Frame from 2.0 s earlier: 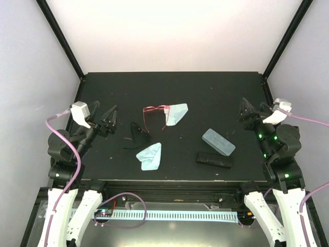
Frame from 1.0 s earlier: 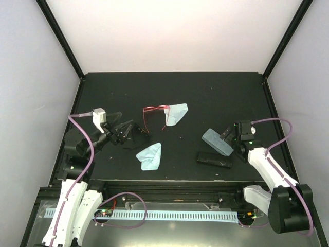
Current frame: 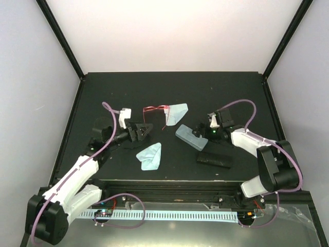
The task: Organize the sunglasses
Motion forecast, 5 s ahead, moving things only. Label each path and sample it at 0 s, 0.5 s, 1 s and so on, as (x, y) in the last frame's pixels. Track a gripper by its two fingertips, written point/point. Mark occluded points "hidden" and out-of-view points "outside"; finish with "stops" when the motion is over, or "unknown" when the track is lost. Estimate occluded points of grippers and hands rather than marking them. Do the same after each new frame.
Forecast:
blue-grey glasses case with green lining: (192, 137) (192, 137) (191, 136) (188, 128) (183, 117) (178, 107) (180, 107) (180, 104) (181, 102) (187, 95) (188, 108)
robot's left gripper: (143, 123)/(152, 126) (140, 119)/(152, 121) (142, 119)/(152, 122) (145, 123)/(155, 123) (155, 123)/(163, 120) (170, 108)/(175, 107) (179, 112)/(181, 111) (179, 109)/(180, 109) (179, 108)/(180, 111) (174, 102)/(176, 104) (159, 108)/(170, 108)
robot's right gripper: (192, 132)/(207, 137) (188, 141)/(204, 135) (193, 146)/(208, 137) (190, 142)/(201, 137) (182, 128)/(192, 128) (178, 120)/(182, 122) (180, 121)/(182, 124) (186, 115)/(186, 119) (192, 109)/(191, 114) (199, 102)/(197, 107) (195, 113)/(200, 118)

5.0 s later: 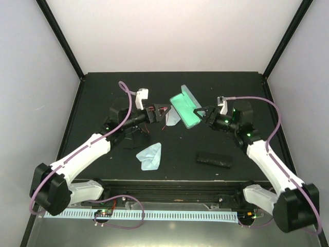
blue-grey glasses case with green lining: (187, 107) (193, 127) (193, 128) (195, 127) (193, 128) (193, 128) (193, 128) (193, 128) (193, 129) (195, 129) (198, 130)
black glasses case: (214, 160) (214, 160) (214, 160) (214, 160) (215, 160) (220, 159) (232, 157) stops
robot's left gripper: (160, 107)/(170, 107) (160, 117)/(172, 117) (160, 118)/(172, 117) (160, 118)/(172, 118) (154, 118)/(168, 117) (147, 117)/(162, 115) (147, 121)/(162, 119) (147, 121)/(162, 120) (148, 122)/(163, 121) stops
robot's right gripper: (195, 111)/(200, 116) (197, 128)/(204, 133) (197, 128)/(208, 134) (201, 126)/(215, 130) (182, 148)/(195, 146) (187, 160)/(199, 159) (191, 149)/(204, 148) (179, 144)/(191, 141) (184, 141)/(196, 139) (185, 148)/(196, 145) (198, 145)/(210, 142)

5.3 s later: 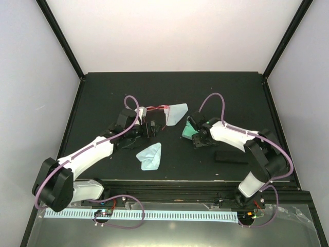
light blue cleaning cloth: (150, 157) (150, 157) (150, 157) (153, 160) (165, 164) (166, 164) (167, 164) (167, 164) (167, 164) (168, 164) (170, 163)
robot's left gripper: (146, 127)/(161, 126) (141, 140)/(154, 139) (127, 148)/(137, 145) (125, 146)/(133, 143) (140, 150)/(147, 148) (148, 155)/(153, 154) (147, 158)/(151, 156) (148, 156)/(152, 155) (156, 159)/(158, 159) stops
robot's right gripper: (198, 144)/(211, 141) (182, 149)/(193, 146) (152, 163)/(159, 160) (161, 163)/(161, 163) (178, 164)/(178, 164) (176, 163)/(184, 159) (174, 164)/(184, 158) (182, 161)/(191, 156) (175, 156)/(184, 152) (176, 155)/(184, 151) (193, 153)/(201, 149)

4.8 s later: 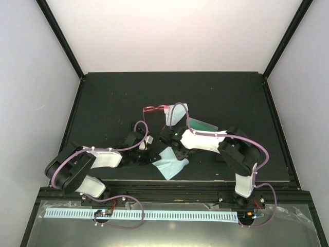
light blue cleaning cloth: (170, 163) (170, 162) (170, 162) (172, 160) (176, 154) (176, 154) (178, 155) (184, 158) stops
robot's left gripper: (159, 159)/(160, 158) (154, 159)/(158, 158) (148, 160)/(154, 159) (151, 154)/(158, 154) (157, 145)/(164, 144) (164, 145)/(167, 145) (162, 152)/(166, 152) (161, 145)/(168, 145) (166, 144)/(173, 145) (169, 146)/(176, 147) (170, 146)/(174, 147)
robot's right gripper: (185, 154)/(193, 150) (182, 153)/(190, 150) (185, 160)/(189, 158) (187, 155)/(187, 155) (186, 143)/(190, 141) (185, 165)/(187, 164) (185, 167)/(187, 167) (191, 160)/(198, 159) (192, 148)/(198, 148) (192, 146)/(195, 145) (192, 145)/(192, 145)

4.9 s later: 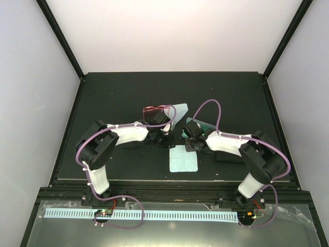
light blue cleaning cloth: (184, 158) (184, 158) (184, 159) (184, 159) (184, 160) (184, 163) stops
robot's left gripper: (170, 146)/(175, 147) (171, 147)/(173, 147) (172, 147)/(173, 147) (172, 148)/(172, 148) (172, 152)/(172, 152) (172, 157)/(172, 157) (174, 160)/(174, 160) (173, 161)/(173, 161) (173, 163)/(173, 163) (170, 166)/(175, 167) (177, 165)/(180, 165)
robot's right gripper: (192, 145)/(192, 145) (191, 145)/(191, 145) (189, 147)/(189, 147) (191, 145)/(191, 145) (192, 149)/(192, 149) (192, 155)/(192, 155) (194, 158)/(194, 158) (194, 160)/(194, 160) (194, 163)/(194, 163) (192, 170)/(195, 169) (190, 166)/(193, 165)

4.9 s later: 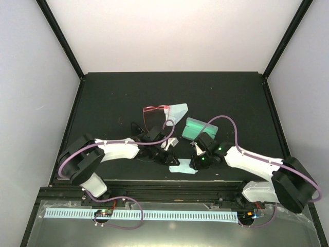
light blue cleaning cloth: (184, 166) (184, 166) (183, 166) (183, 165) (183, 163) (183, 163) (183, 163) (181, 165) (180, 165) (180, 164) (187, 153)
robot's left gripper: (176, 164)/(179, 164) (174, 168)/(176, 168) (179, 161)/(180, 161) (174, 159)/(175, 159) (169, 158)/(171, 158) (165, 162)/(169, 162) (164, 163)/(169, 162) (165, 165)/(171, 164) (168, 166)/(173, 165) (169, 165)/(169, 165) (175, 158)/(175, 158)
robot's right gripper: (190, 166)/(193, 165) (194, 167)/(197, 167) (190, 161)/(192, 161) (187, 160)/(190, 160) (199, 155)/(203, 155) (194, 160)/(201, 159) (194, 160)/(195, 159) (193, 163)/(193, 163) (192, 164)/(192, 164) (192, 164)/(192, 164) (196, 161)/(196, 161)

